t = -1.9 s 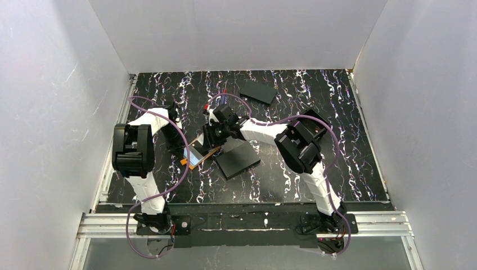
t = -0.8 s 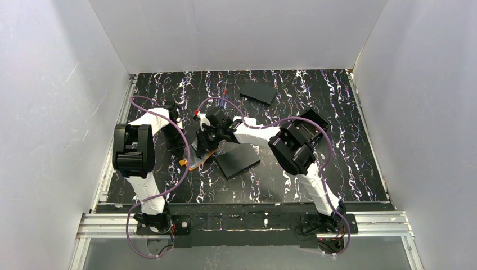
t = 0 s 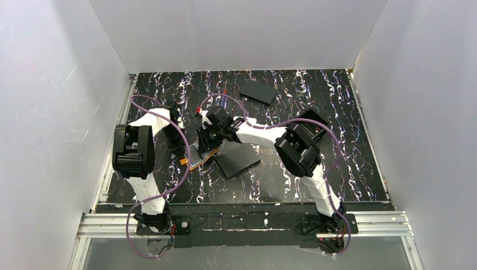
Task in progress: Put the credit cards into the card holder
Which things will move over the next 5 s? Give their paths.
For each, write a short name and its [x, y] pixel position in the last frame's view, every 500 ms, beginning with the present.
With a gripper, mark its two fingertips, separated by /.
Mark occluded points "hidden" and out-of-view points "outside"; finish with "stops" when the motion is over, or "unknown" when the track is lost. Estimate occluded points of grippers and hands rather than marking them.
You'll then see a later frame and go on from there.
robot's left gripper: [183, 158]/[184, 158] [180, 154]/[182, 153] [182, 152]/[185, 151] [182, 154]/[189, 149] [188, 155]/[194, 150] [183, 156]/[191, 150] [187, 156]/[194, 150] [187, 154]/[194, 148] [192, 154]/[195, 152] stops
robot's right gripper: [199, 153]/[202, 151] [198, 151]/[199, 150] [201, 156]/[202, 155] [201, 156]/[201, 156] [201, 156]/[201, 156] [201, 156]/[201, 156] [201, 156]/[201, 156] [201, 157]/[201, 157] [201, 157]/[201, 157] [202, 158]/[206, 156] [196, 165]/[202, 158]

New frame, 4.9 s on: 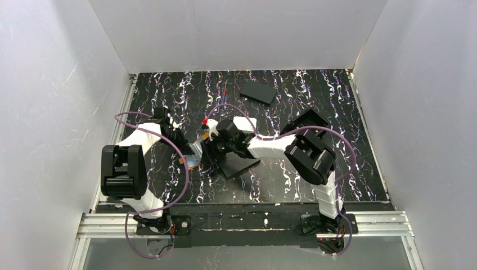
robot's left gripper: [194, 154]/[194, 153] [194, 154]/[194, 153] [194, 154]/[194, 153] [187, 157]/[195, 151] [180, 155]/[191, 149] [177, 154]/[189, 148] [176, 154]/[189, 147] [176, 153]/[189, 147] [176, 151]/[190, 144] [177, 146]/[196, 136] [191, 141]/[209, 135]
robot's right gripper: [201, 162]/[208, 156] [191, 159]/[196, 153] [194, 159]/[196, 156] [195, 155]/[197, 154] [199, 152]/[203, 149] [198, 150]/[204, 146] [197, 148]/[205, 143] [199, 152]/[210, 144] [194, 150]/[205, 139] [220, 146]/[234, 136] [292, 118]/[312, 111]

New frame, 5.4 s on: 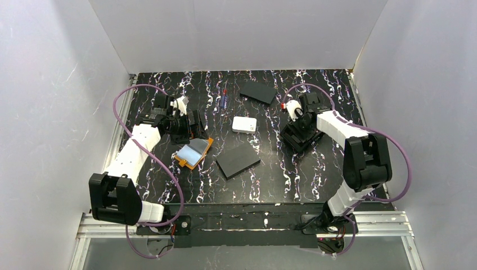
robot's right gripper: [300, 140]/[307, 133] [299, 138]/[308, 130] [303, 135]/[312, 128] [307, 132]/[312, 128] [312, 124]/[313, 123] [305, 126]/[311, 122] [305, 130]/[311, 125] [310, 126]/[312, 125] [316, 123]/[317, 123] [320, 121]/[323, 119] [321, 122]/[321, 122]

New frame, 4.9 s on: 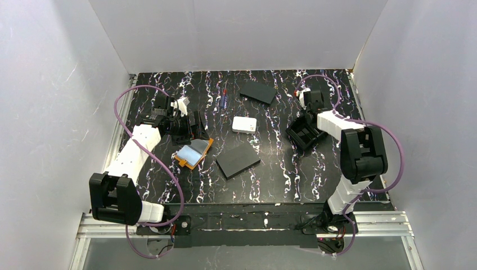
black credit card: [304, 134] [283, 128] [262, 122] [241, 116] [232, 126] [227, 133] [204, 138] [186, 144] [185, 151] [189, 152] [189, 152]
robot's left gripper: [191, 143]/[209, 138] [192, 143]/[209, 138] [201, 144]/[216, 136] [217, 133]/[222, 126] [222, 131]/[224, 125] [223, 132]/[224, 130] [224, 138]/[224, 137] [187, 141]/[187, 140] [183, 149]/[184, 149] [190, 156]/[190, 156] [190, 157]/[191, 156]
robot's right gripper: [320, 122]/[323, 120] [323, 117]/[323, 117] [286, 101]/[286, 101] [242, 114]/[242, 114] [236, 126]/[236, 126] [231, 132]/[231, 132] [229, 132]/[229, 132] [227, 126]/[230, 126] [203, 144]/[203, 144] [200, 142]/[200, 142] [207, 142]/[207, 142]

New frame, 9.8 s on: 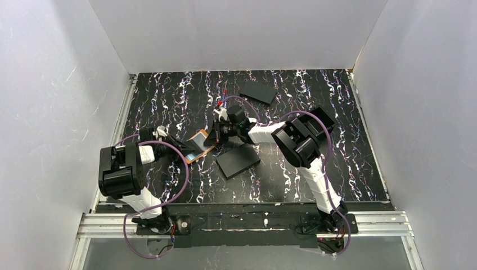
robot's right gripper: [204, 143]/[204, 143] [206, 139]/[206, 139] [206, 138]/[207, 138] [206, 138]/[206, 138] [205, 138]/[205, 138] [205, 138]/[205, 138] [205, 139]/[205, 139] [205, 139]/[205, 139] [208, 138]/[209, 138] [213, 135]/[215, 135] [214, 135]/[215, 135]

